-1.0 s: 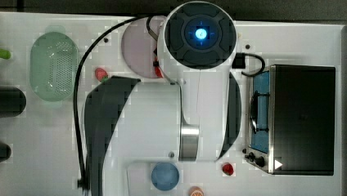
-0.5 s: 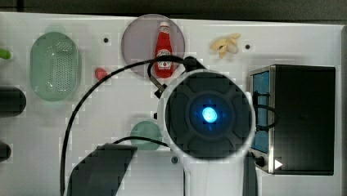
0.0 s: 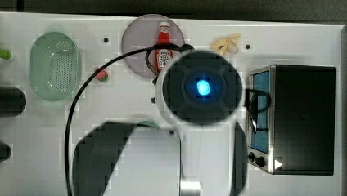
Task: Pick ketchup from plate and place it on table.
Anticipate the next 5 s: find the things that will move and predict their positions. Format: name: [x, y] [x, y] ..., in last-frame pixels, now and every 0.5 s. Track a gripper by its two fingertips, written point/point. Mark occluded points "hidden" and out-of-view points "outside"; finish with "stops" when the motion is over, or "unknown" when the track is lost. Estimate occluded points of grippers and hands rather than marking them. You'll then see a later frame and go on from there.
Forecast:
red ketchup bottle: [164, 51] [164, 51] [164, 51] [164, 51] [164, 51] hidden hidden hidden hidden hidden [195, 87]
gripper: [196, 118]/[168, 91] [190, 97]/[166, 77] [187, 84]/[163, 71] [187, 70]/[162, 64] [182, 63]/[159, 59] [177, 59]/[155, 56] [176, 57]/[157, 55] [174, 54]/[159, 52] [177, 59]/[160, 57] [196, 64]/[175, 59] [203, 95]/[184, 89]

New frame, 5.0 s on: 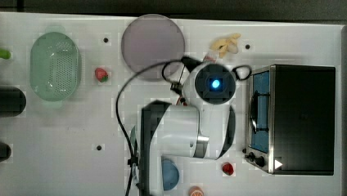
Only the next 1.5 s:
red ketchup bottle: [195, 87] hidden hidden [182, 106]
gripper: [202, 98]/[184, 92] [194, 125]/[179, 119] [192, 121]/[174, 114] [198, 92]/[173, 84]

